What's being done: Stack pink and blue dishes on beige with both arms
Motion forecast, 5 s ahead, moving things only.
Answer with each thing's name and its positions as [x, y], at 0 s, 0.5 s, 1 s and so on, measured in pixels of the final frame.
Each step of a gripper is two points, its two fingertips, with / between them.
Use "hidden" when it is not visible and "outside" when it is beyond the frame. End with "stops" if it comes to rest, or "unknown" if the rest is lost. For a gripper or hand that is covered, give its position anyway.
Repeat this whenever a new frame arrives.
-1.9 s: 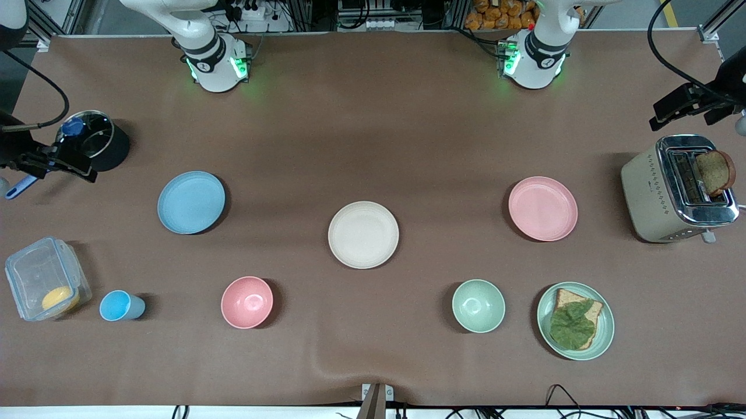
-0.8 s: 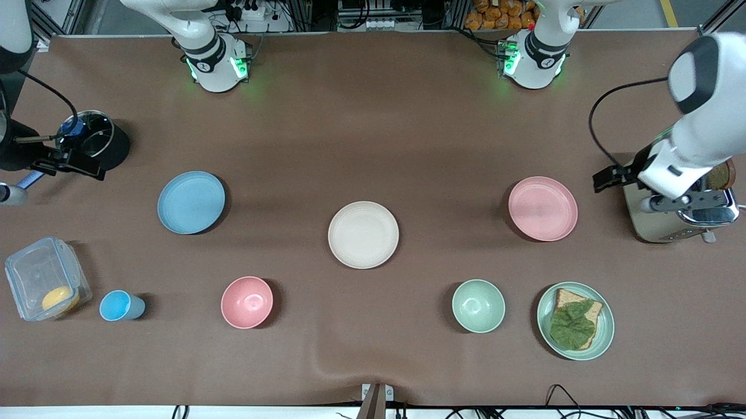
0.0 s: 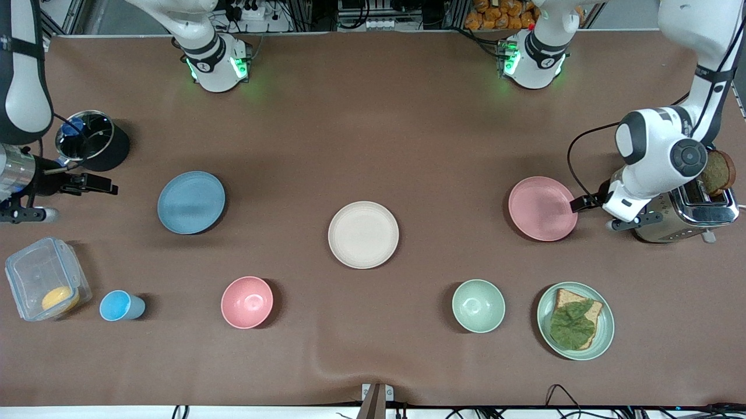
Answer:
pink plate: [543, 208] [543, 208] [543, 209] [529, 220] [516, 232] [469, 238] [423, 237] [398, 233] [372, 228] [367, 230] [366, 233]
blue plate: [191, 203] [191, 203] [191, 202] [195, 202] [198, 201] [193, 203] [195, 206] [206, 208] [217, 210] [241, 213] [264, 215]
robot's left gripper: [574, 210]/[604, 204] [568, 210]/[592, 205] [567, 208]/[584, 205] [572, 209]/[574, 208] [563, 223]/[564, 223] [512, 234]/[514, 234] [428, 223]/[429, 222] [404, 216]/[405, 215] [396, 214]/[398, 213] [395, 217]/[396, 217] [393, 221]/[398, 219]
robot's right gripper: [82, 192]/[115, 191] [118, 196]/[144, 191] [141, 205]/[164, 200] [156, 208]/[176, 203] [170, 205]/[173, 204] [164, 209]/[164, 209] [157, 212]/[157, 212] [156, 213]/[157, 213] [178, 213]/[178, 213] [213, 213]/[214, 213] [230, 215]/[230, 215]

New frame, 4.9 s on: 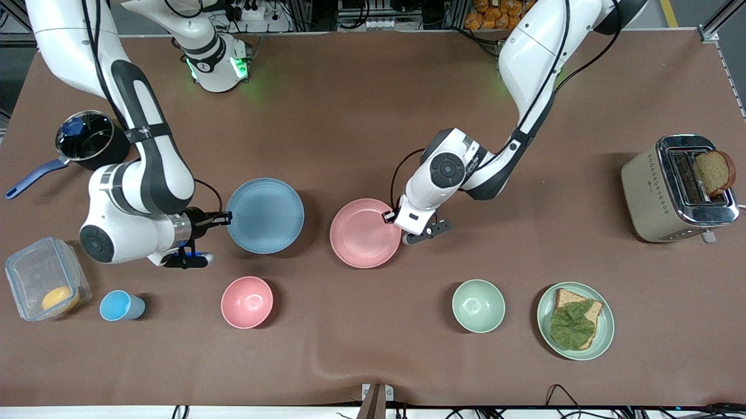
blue plate: [265, 215] [266, 216] [299, 215] [330, 220] [362, 224] [365, 229] stops
robot's left gripper: [394, 220]/[397, 219] [392, 231]/[413, 222] [503, 223]/[537, 205] [600, 196]/[644, 183] [628, 178]/[676, 167] [657, 169]/[707, 161] [653, 168]/[704, 160] [652, 168]/[702, 160] [653, 167]/[703, 159] stops
robot's right gripper: [229, 214]/[230, 214] [229, 215]/[230, 215] [264, 212]/[265, 212] [314, 214]/[315, 214] [331, 218]/[332, 218] [333, 221]/[334, 222] [322, 226]/[344, 228] [263, 237]/[289, 242] [158, 236]/[187, 240] [101, 218]/[137, 220] [59, 165]/[100, 169]

